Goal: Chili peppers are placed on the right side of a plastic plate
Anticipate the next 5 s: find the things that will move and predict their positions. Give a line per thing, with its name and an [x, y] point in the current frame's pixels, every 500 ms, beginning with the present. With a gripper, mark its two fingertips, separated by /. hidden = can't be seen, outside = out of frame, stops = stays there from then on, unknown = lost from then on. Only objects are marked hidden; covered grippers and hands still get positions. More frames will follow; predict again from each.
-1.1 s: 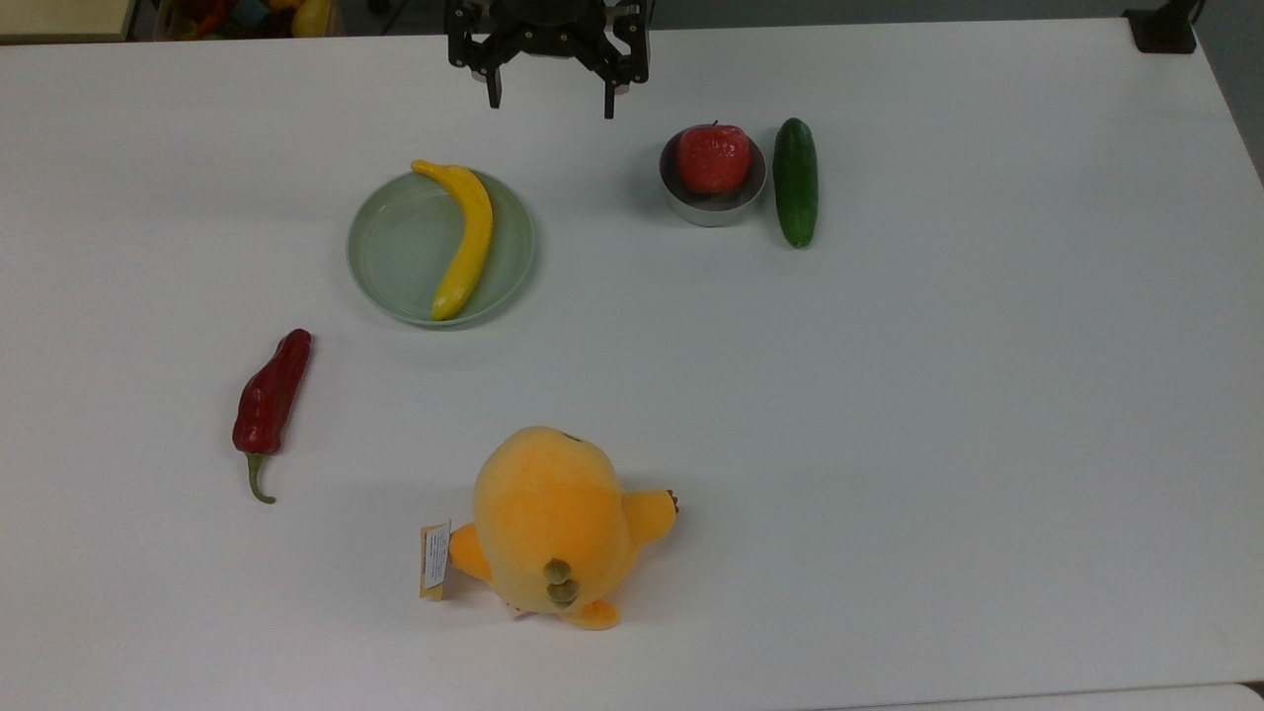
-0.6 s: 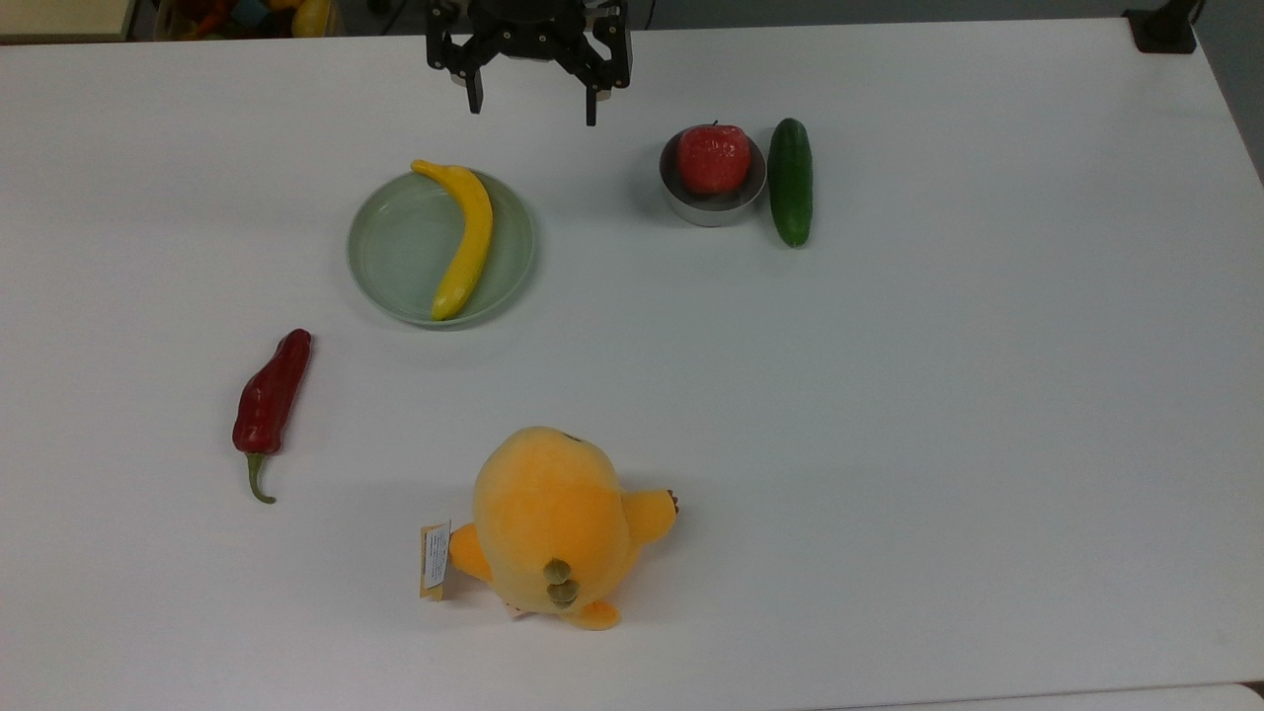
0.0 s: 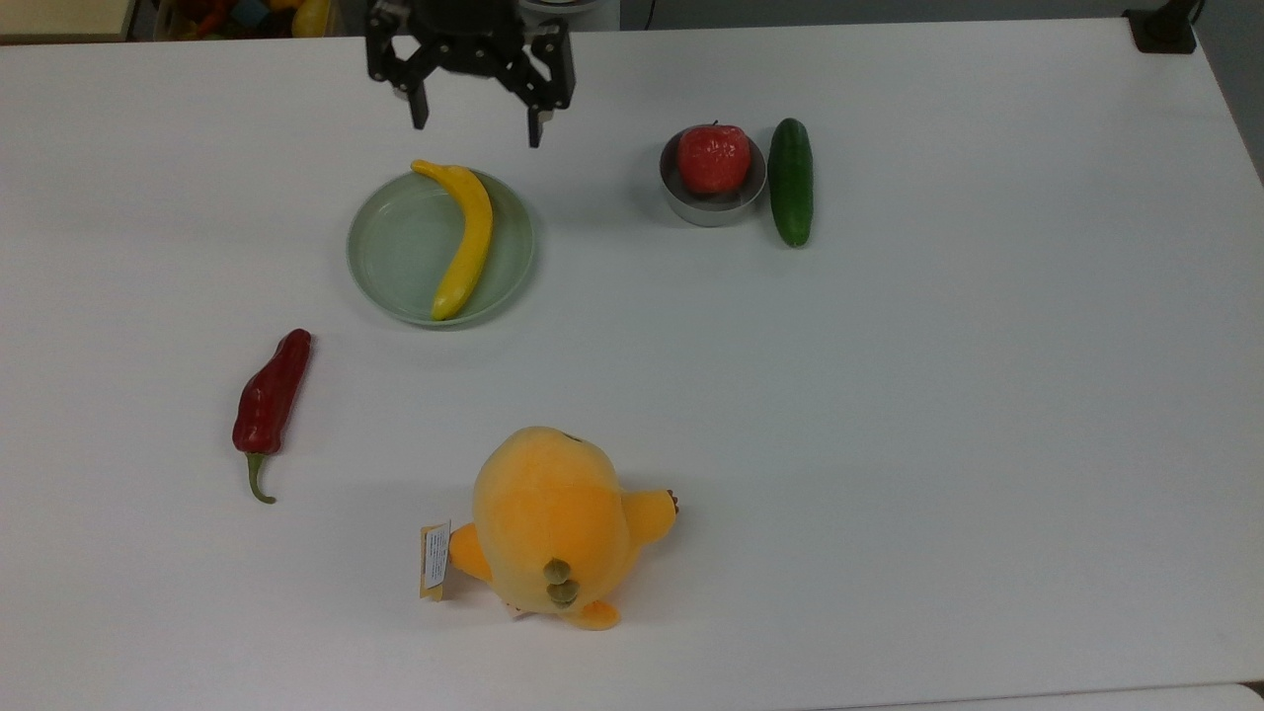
red chili pepper: [271, 403] [271, 403] [271, 403] [271, 403] [271, 403] [268, 403] [257, 401] [268, 354] [286, 292] [311, 267] [324, 267]
gripper: [428, 120]/[532, 136] [321, 181]/[420, 203] [211, 270]/[302, 297] [189, 309]/[283, 333] [205, 352]/[293, 381] [229, 379]/[306, 403] [242, 392]/[282, 404] [246, 348]/[288, 355] [268, 276]/[309, 278] [259, 253]/[328, 255] [253, 249]/[344, 250]

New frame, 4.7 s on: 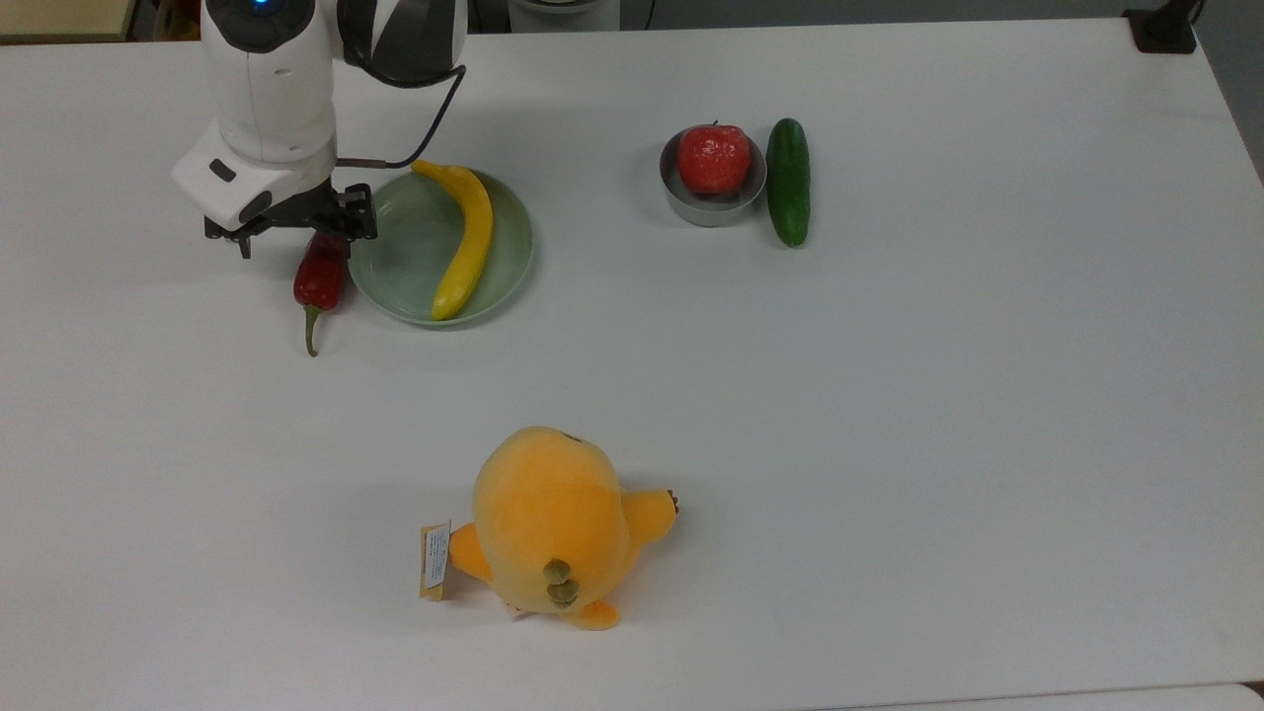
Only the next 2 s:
gripper: [250, 250]/[340, 251] [252, 227]/[348, 239] [352, 105]/[459, 114] [377, 76]/[484, 84] [397, 87]/[503, 98]

